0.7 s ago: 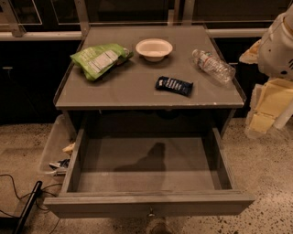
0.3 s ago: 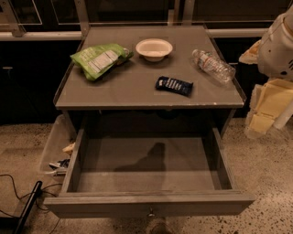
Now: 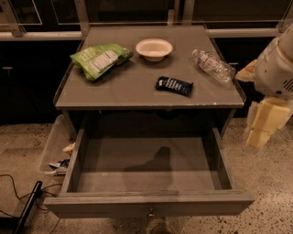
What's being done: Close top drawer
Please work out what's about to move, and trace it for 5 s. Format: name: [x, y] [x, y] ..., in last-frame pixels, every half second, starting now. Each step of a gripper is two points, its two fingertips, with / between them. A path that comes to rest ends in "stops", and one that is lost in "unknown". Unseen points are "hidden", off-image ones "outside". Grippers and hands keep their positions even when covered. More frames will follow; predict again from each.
gray top drawer: [150, 165] [150, 165] [150, 165] [150, 165] [150, 165] [150, 163] [150, 162] [150, 160] [150, 154] [149, 143] [149, 135]
robot gripper with yellow fingers: [236, 77]/[250, 150] [229, 121]/[242, 185] [225, 163]/[234, 205] [223, 203]/[226, 218] [216, 212]/[217, 217] [208, 204]/[209, 210] [204, 201]/[205, 207] [204, 201]/[205, 206] [202, 190]/[209, 217] [198, 175]/[207, 215] [194, 169]/[198, 187]

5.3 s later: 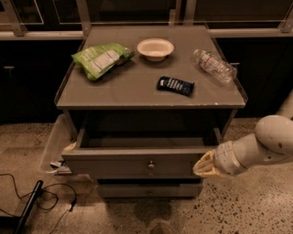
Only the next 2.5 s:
gray top drawer: [150, 131] [150, 131] [150, 131] [150, 130] [149, 125] [149, 118]
robot gripper with yellow fingers: [193, 168]/[195, 173] [192, 161]/[194, 166] [192, 160]/[193, 165] [192, 157]/[195, 171] [191, 148]/[201, 189] [185, 136]/[192, 168]

